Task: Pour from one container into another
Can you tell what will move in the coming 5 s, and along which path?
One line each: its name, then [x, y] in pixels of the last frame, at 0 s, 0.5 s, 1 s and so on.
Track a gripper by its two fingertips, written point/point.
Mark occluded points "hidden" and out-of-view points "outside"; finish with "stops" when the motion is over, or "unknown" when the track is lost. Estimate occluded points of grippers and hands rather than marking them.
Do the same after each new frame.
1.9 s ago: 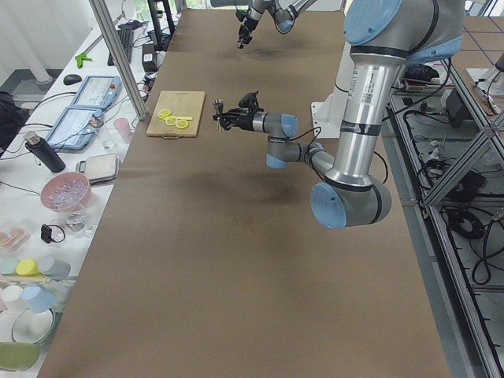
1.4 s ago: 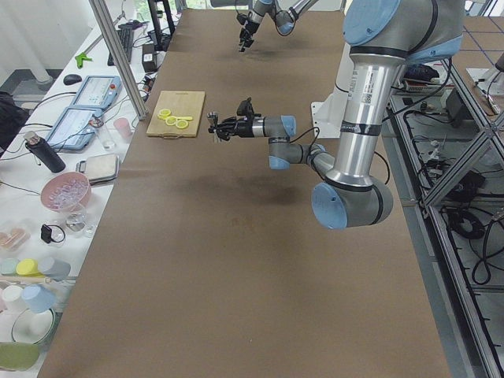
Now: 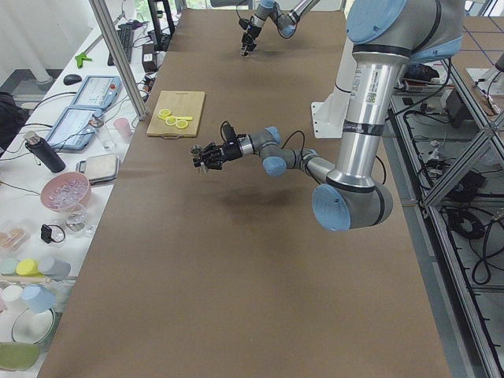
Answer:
steel jigger: [199, 160] [197, 172] [195, 184] [193, 194] [193, 193] [194, 191] [195, 192] [196, 193] stops
robot's left gripper: [195, 165]/[194, 161] [192, 182]/[190, 178] [189, 195]/[186, 192] [188, 202]/[186, 198] [189, 201]/[187, 197] [190, 197]/[188, 194] [192, 197]/[189, 194] [192, 197]/[190, 194] [194, 199]/[189, 192] [200, 200]/[188, 187] [201, 197]/[190, 183]
robot's right gripper: [246, 57]/[243, 53] [248, 57]/[243, 50] [250, 55]/[244, 48] [258, 47]/[252, 41] [266, 38]/[261, 33] [267, 25]/[265, 20] [265, 12]/[264, 5] [256, 7]/[255, 1] [258, 7]/[258, 1] stops

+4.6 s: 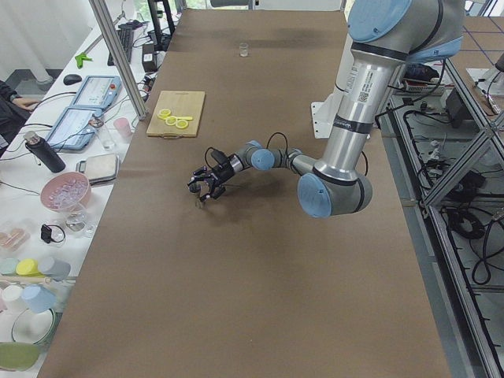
robot's left gripper: [200, 200]/[189, 186] [201, 197]/[190, 183] [205, 196]/[193, 182] [206, 182]/[195, 168] [208, 162]/[200, 150] [215, 141]/[212, 134] [227, 132]/[232, 125] [236, 122]/[246, 114] [228, 113]/[243, 109] [217, 116]/[234, 110] [200, 136]/[216, 127]

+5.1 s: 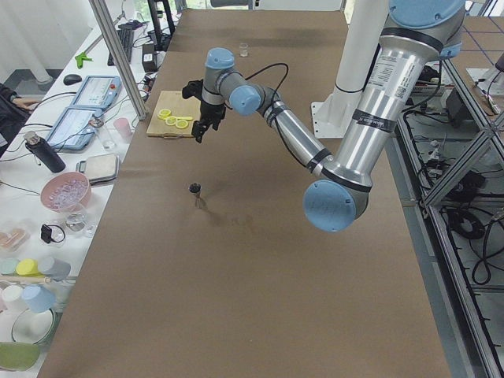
robot's left gripper: [199, 143]/[215, 131] [201, 176]/[214, 160] [212, 206]/[223, 185] [225, 236]/[232, 212] [240, 267]/[248, 240] [254, 277]/[260, 249] stops

